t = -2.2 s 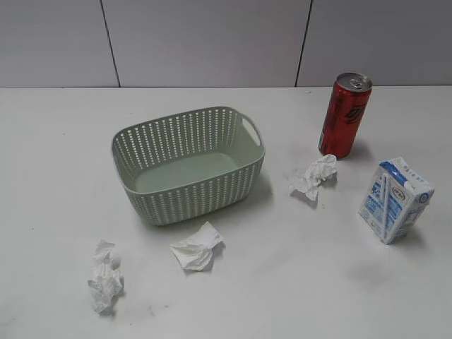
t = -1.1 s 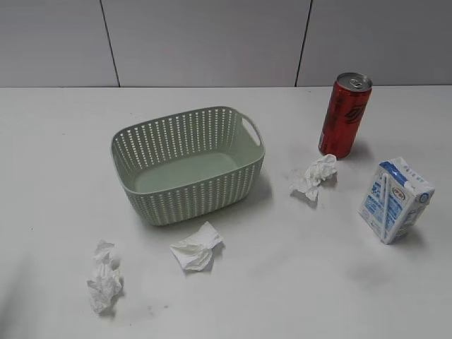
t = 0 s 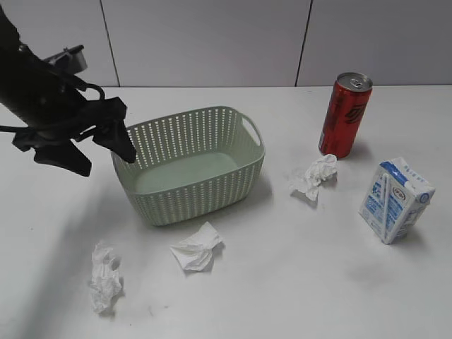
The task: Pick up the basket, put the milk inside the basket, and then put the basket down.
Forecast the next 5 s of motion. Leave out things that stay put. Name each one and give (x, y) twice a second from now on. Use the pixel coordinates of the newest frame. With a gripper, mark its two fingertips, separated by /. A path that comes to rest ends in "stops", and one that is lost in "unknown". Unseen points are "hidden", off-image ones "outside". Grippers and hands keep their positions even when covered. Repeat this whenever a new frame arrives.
green perforated basket: (189, 165) (189, 165) (189, 165) (194, 158) (177, 144) (164, 146) (162, 153) stops
blue and white milk carton: (396, 201) (396, 201) (396, 201) (396, 201) (396, 201) (396, 201) (396, 201) (396, 201) (396, 201) (396, 201) (402, 192)
folded white tissue: (197, 248) (197, 248) (197, 248) (192, 262) stops
robot's left gripper: (98, 172)/(138, 160) (120, 177)/(151, 164) (131, 183)/(149, 175) (142, 178)/(142, 178) (128, 152)/(128, 152) (103, 143)/(103, 143) stops
robot's right gripper: outside outside outside outside outside outside outside (430, 150)/outside (392, 180)/(436, 170) (377, 208)/(417, 199) (388, 210)/(407, 205)

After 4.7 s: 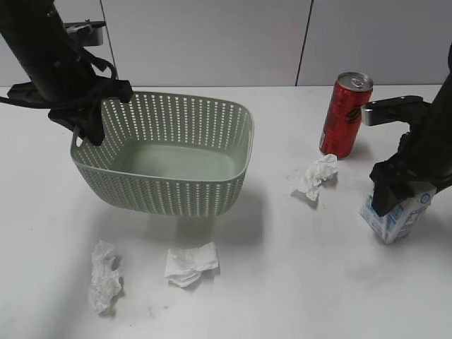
green perforated basket: (162, 153) (163, 152) (163, 152) (165, 151) (165, 151) (158, 160) (158, 160) (173, 150) (187, 149) (191, 168) (193, 168)
blue and white milk carton: (396, 201) (405, 187) (394, 149) (319, 43) (198, 102) (203, 152) (203, 151) (216, 138) (227, 134) (229, 155) (229, 156)
robot's left gripper: (105, 144)/(105, 144) (105, 143)/(105, 143) (105, 142)/(105, 142) (106, 143)/(106, 143) (106, 143)/(106, 143) (100, 144)/(100, 144) (99, 144)/(99, 144) (114, 138)/(114, 138) (134, 147)/(134, 147) (139, 166)/(139, 166) (131, 163)/(157, 158)
robot's right gripper: (381, 213)/(415, 204) (388, 209)/(407, 205) (400, 167)/(420, 161) (302, 41)/(323, 34) (189, 109)/(208, 99) (192, 151)/(217, 137) (196, 49)/(236, 37) (391, 58)/(438, 53) (443, 202)/outside outside outside

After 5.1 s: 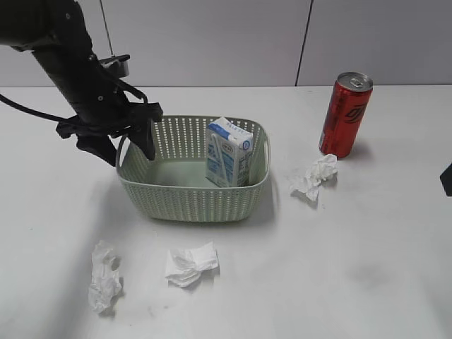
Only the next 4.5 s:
robot's left gripper: (127, 163)/(159, 158) (70, 115)/(118, 112) outside/(4, 43) outside stops
robot's right gripper: outside (445, 178)/outside outside (373, 104)/outside outside stops

